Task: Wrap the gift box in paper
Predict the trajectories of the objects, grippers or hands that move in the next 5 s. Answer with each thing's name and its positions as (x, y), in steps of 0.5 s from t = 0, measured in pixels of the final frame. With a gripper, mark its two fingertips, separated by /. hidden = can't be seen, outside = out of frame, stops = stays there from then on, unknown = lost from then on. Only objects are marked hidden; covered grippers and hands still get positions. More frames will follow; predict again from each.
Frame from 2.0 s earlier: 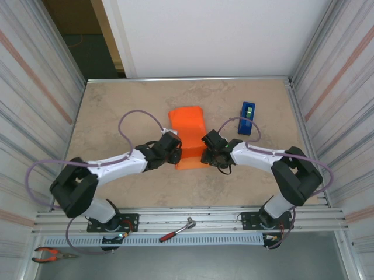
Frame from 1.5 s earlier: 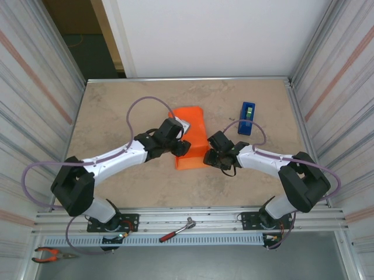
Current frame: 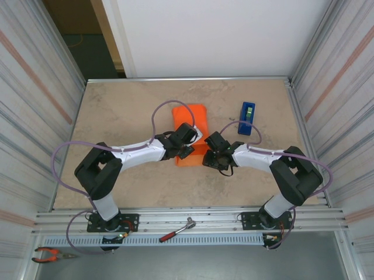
robot's left gripper: (181, 138)/(188, 147) (181, 138)/(188, 147) (181, 138)/(188, 148) (182, 139)/(189, 148) (181, 139)/(188, 148) (180, 139)/(187, 148) (180, 139)/(187, 148) (180, 139)/(187, 148) (181, 140)/(188, 149) (176, 129)/(187, 137) (154, 135)/(167, 138)
robot's right gripper: (206, 162)/(213, 164) (208, 161)/(213, 162) (208, 159)/(208, 159) (204, 155)/(204, 155) (197, 151)/(197, 151) (193, 150)/(199, 153) (203, 148)/(208, 150) (206, 151)/(207, 152) (197, 151)/(198, 151) (199, 155)/(199, 155) (192, 159)/(192, 159)

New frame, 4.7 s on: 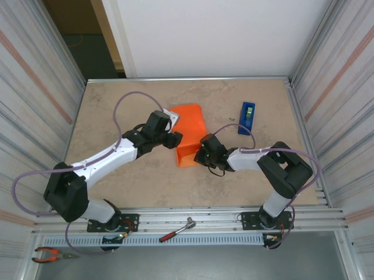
robot's left gripper: (166, 129)/(179, 135) (152, 137)/(166, 139) (152, 147)/(164, 146) (152, 151)/(163, 149) (152, 151)/(163, 149) (152, 151)/(163, 149) (153, 151)/(163, 149) (158, 154)/(160, 153) (165, 159)/(166, 159) (173, 161)/(174, 161) (178, 156)/(179, 156)
robot's right gripper: (197, 157)/(197, 157) (192, 157)/(192, 157) (207, 150)/(207, 150) (200, 152)/(200, 152) (200, 155)/(200, 155) (196, 158)/(197, 158) (195, 158)/(195, 158) (197, 153)/(198, 153) stops

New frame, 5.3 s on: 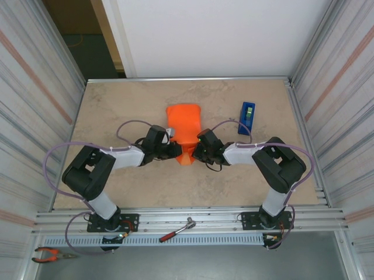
robot's left gripper: (181, 151)/(183, 151) (185, 152)/(187, 152) (173, 152)/(173, 152) (165, 159)/(166, 159) (176, 157)/(176, 157) (182, 152)/(183, 152) (184, 152)/(184, 152) (177, 152)/(178, 152) (179, 154)/(180, 154) (179, 151)/(180, 151) (177, 152)/(177, 152)

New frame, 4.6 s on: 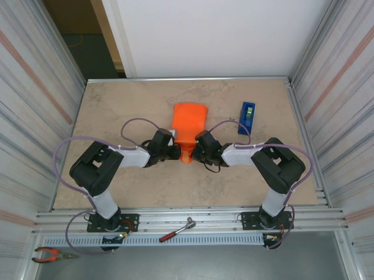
robot's left gripper: (179, 150)/(180, 150) (176, 154)/(176, 154) (179, 158)/(179, 158) (179, 154)/(179, 154) (179, 159)/(180, 159) (177, 161)/(178, 161) (174, 163)/(175, 163) (181, 157)/(181, 157) (169, 139)/(171, 139) (177, 135)/(180, 135) (181, 139)/(183, 139)
robot's right gripper: (194, 154)/(194, 154) (194, 154)/(194, 154) (194, 154)/(194, 154) (194, 154)/(194, 154) (193, 156)/(193, 156) (200, 162)/(200, 163) (203, 165)/(203, 165) (198, 157)/(198, 157) (200, 160)/(201, 161) (196, 157)/(196, 157) (198, 155)/(198, 155)

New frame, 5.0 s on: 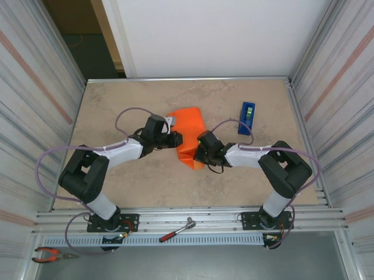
robot's left gripper: (181, 139)/(183, 139) (170, 133)/(176, 133) (164, 145)/(171, 145) (163, 146)/(171, 146) (164, 147)/(171, 147) (164, 147)/(171, 146) (165, 147)/(172, 147) (165, 148)/(172, 147) (164, 149)/(171, 148) (172, 163)/(176, 163) (188, 177)/(188, 177)
robot's right gripper: (198, 155)/(198, 155) (205, 162)/(209, 163) (208, 163)/(209, 163) (204, 161)/(204, 161) (203, 159)/(208, 161) (202, 164)/(209, 167) (202, 164)/(206, 165) (204, 164)/(204, 164) (204, 161)/(204, 162) (204, 157)/(205, 157) (203, 155)/(203, 156)

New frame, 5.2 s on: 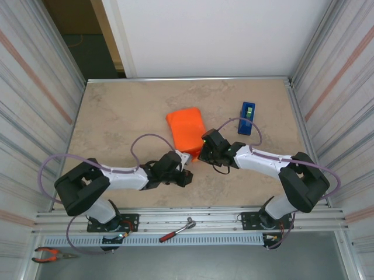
gift box in orange wrapping paper: (188, 134) (188, 134) (188, 133) (187, 132) (187, 131) (187, 130) (186, 129) stops
robot's left gripper: (192, 177)/(193, 177) (194, 167)/(194, 167) (192, 160)/(192, 160) (190, 158)/(190, 158) (184, 149)/(189, 151) (179, 143)/(187, 150) (186, 142)/(192, 154) (186, 140)/(192, 152) (186, 139)/(189, 145) (180, 133)/(188, 145) (180, 130)/(188, 148)
robot's right gripper: (202, 155)/(203, 155) (201, 155)/(202, 155) (208, 159)/(210, 161) (201, 162)/(201, 162) (196, 152)/(197, 152) (197, 151)/(197, 151) (196, 149)/(197, 150) (197, 149)/(197, 149) (197, 149)/(197, 149) (196, 146)/(197, 146) (197, 146)/(197, 146)

